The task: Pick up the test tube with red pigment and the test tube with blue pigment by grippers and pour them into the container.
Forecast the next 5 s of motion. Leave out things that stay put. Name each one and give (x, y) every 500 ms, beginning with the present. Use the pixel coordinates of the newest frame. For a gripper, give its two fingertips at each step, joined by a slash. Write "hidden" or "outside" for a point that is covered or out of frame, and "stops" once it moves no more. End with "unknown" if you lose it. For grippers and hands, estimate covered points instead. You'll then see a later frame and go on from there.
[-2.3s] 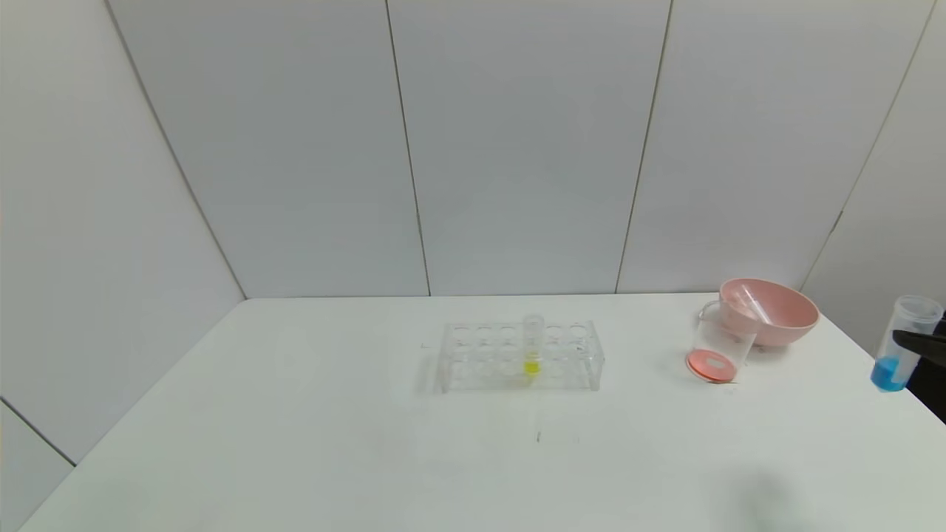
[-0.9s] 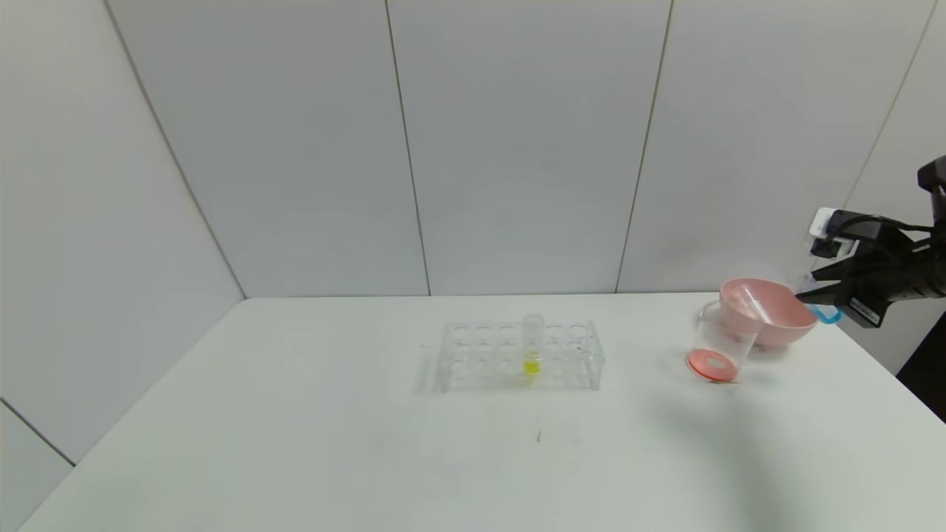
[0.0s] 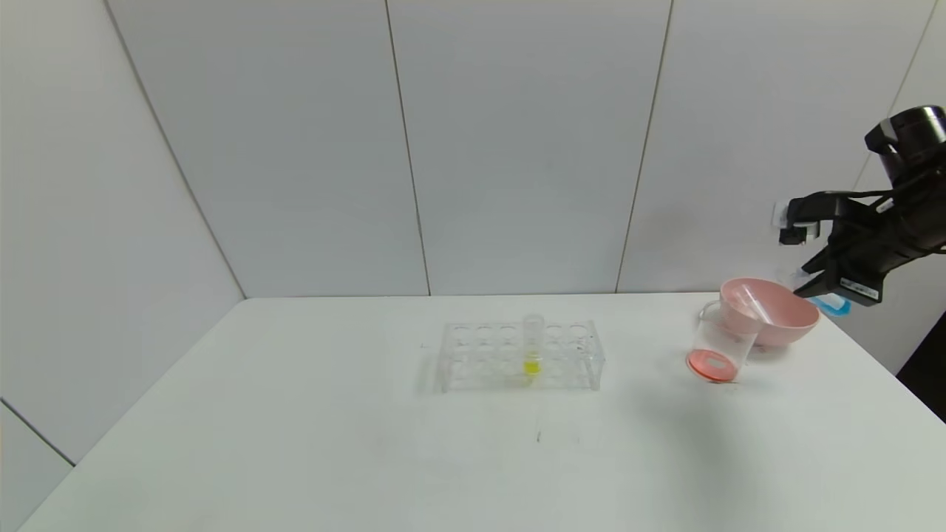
test tube with blue pigment: (816, 293) (815, 300) (813, 300) (811, 296) (815, 291) (816, 290) (806, 284) (794, 274) (796, 268) (798, 263) (805, 251)
robot's right gripper: (799, 291)/(801, 276) (801, 304)/(802, 288) (797, 307)/(796, 291) (794, 300)/(793, 284) (791, 297)/(789, 280) (799, 299)/(794, 282) (790, 293)/(783, 276) (781, 282)/(774, 265) (779, 277)/(772, 260) (778, 276)/(771, 259) (786, 265)/(783, 247)

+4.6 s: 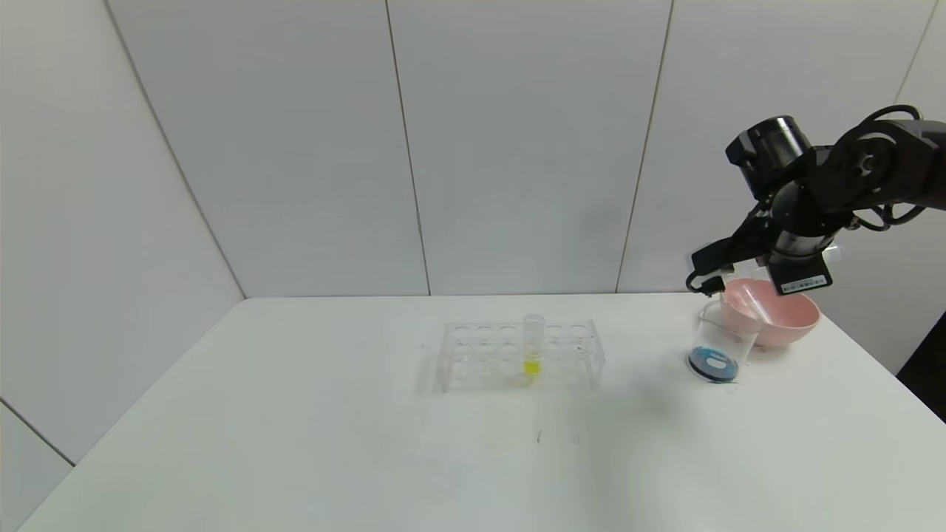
test tube with blue pigment: (798, 262) (807, 248) (786, 229) (758, 208) (794, 227) (836, 244) (817, 260) (792, 293) (775, 308) (767, 313) (767, 313)
robot's right gripper: (779, 273)/(772, 257) (790, 262)/(788, 244) (756, 230)/(766, 219) (747, 182)/(764, 180) (786, 209)/(806, 209) (856, 231)/(876, 232) (813, 241)/(830, 243) (791, 255)/(813, 257) (769, 253)/(815, 257) (724, 238)/(778, 244) (788, 194)/(860, 201)

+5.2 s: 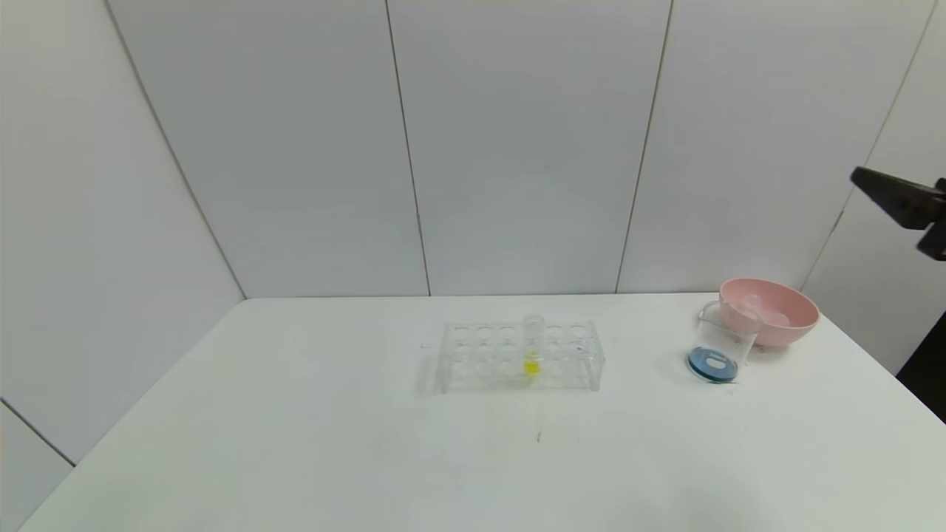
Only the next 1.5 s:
robot's right gripper: (851, 179)/(930, 189) outside stops

